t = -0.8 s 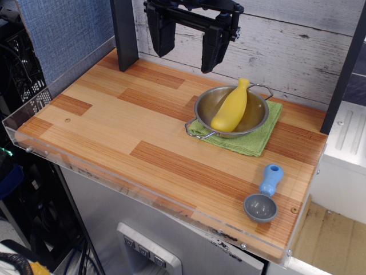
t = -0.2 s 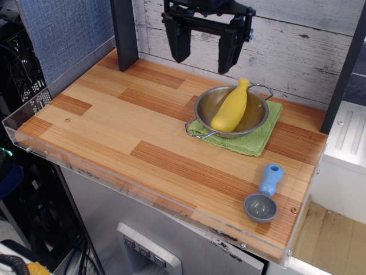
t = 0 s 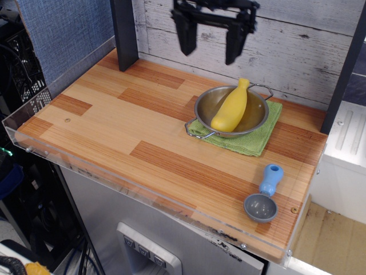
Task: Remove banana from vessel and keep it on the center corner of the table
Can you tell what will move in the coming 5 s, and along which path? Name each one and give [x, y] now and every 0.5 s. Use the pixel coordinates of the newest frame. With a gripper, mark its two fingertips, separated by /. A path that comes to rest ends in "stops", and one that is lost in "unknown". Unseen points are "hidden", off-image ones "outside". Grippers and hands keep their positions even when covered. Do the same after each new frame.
yellow toy banana: [232, 108] [232, 108] [232, 108] [232, 108] [231, 103] [209, 63] [136, 40] [83, 65] [57, 82] [71, 89] [88, 97]
black robot gripper: [188, 54]/[230, 64] [199, 80]/[239, 92] [205, 100]/[245, 113] [206, 111]/[246, 122] [210, 110]/[242, 119] [190, 70]/[220, 77] [121, 44]/[153, 50] [66, 70]/[94, 76] [40, 87]/[65, 93] [55, 94]/[77, 100] [64, 87]/[89, 95]

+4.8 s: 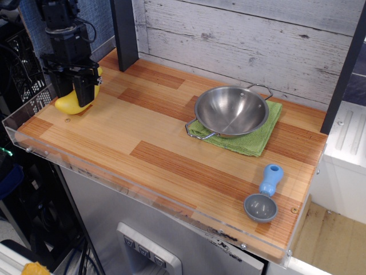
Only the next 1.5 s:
yellow toy banana: [79, 95] [101, 100] [113, 103] [113, 103]
black robot gripper: [63, 100]/[85, 107] [66, 67]/[94, 77] [74, 39]/[107, 50] [91, 17]/[127, 27]

